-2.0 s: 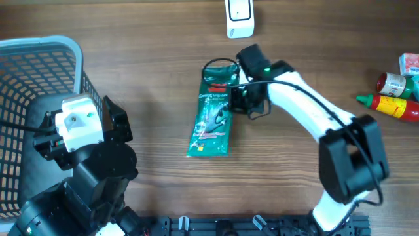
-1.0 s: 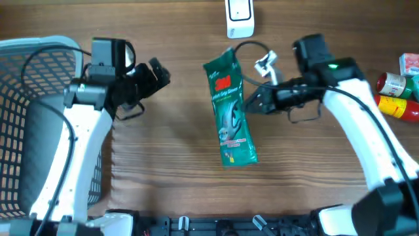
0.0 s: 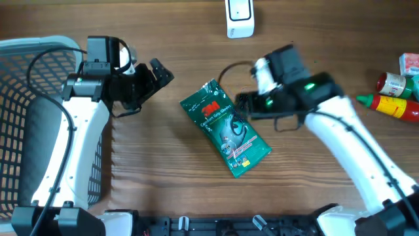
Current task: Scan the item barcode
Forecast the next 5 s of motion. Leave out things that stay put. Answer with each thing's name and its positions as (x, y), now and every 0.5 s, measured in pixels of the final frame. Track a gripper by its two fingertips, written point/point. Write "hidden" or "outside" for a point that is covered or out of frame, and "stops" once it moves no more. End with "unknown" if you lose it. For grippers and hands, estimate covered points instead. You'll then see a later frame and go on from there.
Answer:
green 3M glove packet: (225, 128) (221, 121) (218, 114) (218, 109) (219, 110) (211, 113) (208, 97) (218, 74) (222, 75) (223, 69) (223, 62)
robot's left gripper: (148, 96)/(172, 76) (133, 98)/(155, 74) (134, 102)/(156, 78) (160, 98)/(178, 75) (192, 94)/(218, 82) (183, 90)/(184, 90) (169, 94)/(169, 93) (181, 80)/(181, 80) (185, 74)/(185, 73) (189, 83)/(189, 83) (185, 87)/(185, 87)
robot's right gripper: (234, 113)/(264, 109) (215, 167)/(237, 149) (218, 150)/(219, 150) (238, 136)/(238, 136) (223, 139)/(223, 139) (215, 139)/(237, 129) (221, 111)/(245, 106) (240, 92)/(267, 99) (257, 111)/(285, 126) (268, 137)/(296, 160) (267, 135)/(295, 158)

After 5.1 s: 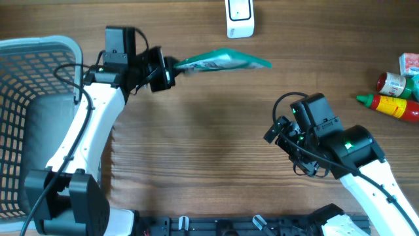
green 3M glove packet: (223, 61) (217, 28) (219, 8) (218, 8) (242, 13) (272, 18) (253, 17) (272, 32) (378, 70) (416, 78) (416, 84)
robot's left gripper: (187, 67)/(187, 67) (191, 11)/(191, 11) outside (194, 4)/(194, 4) outside outside outside outside (205, 27)/outside (187, 64)/(215, 47) (103, 101)/(142, 81)
robot's right gripper: (267, 135)/(294, 157) (264, 129)/(293, 149) (263, 119)/(290, 139) (260, 117)/(287, 137) (293, 98)/(310, 127) (291, 56)/(313, 71) (261, 58)/(285, 48) (286, 46)/(287, 46) outside outside outside

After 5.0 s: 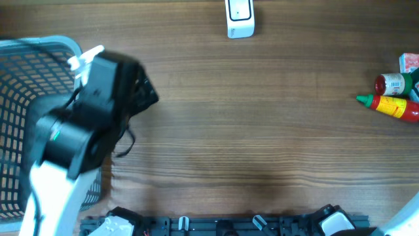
robot's left gripper: (103, 101)/(142, 81) (27, 190)/(63, 169) (29, 204)/(67, 182) (29, 205)/(68, 183) (29, 205)/(68, 183) (29, 205)/(68, 183) (29, 205)/(68, 183) (45, 141)/(86, 140) (116, 147)/(147, 139) (67, 154)/(104, 139) (110, 118)/(142, 119)
robot's right gripper: outside outside (340, 58)/(324, 75) (282, 85)/(292, 71) (291, 130)/(333, 107) (295, 124)/(327, 118) stops

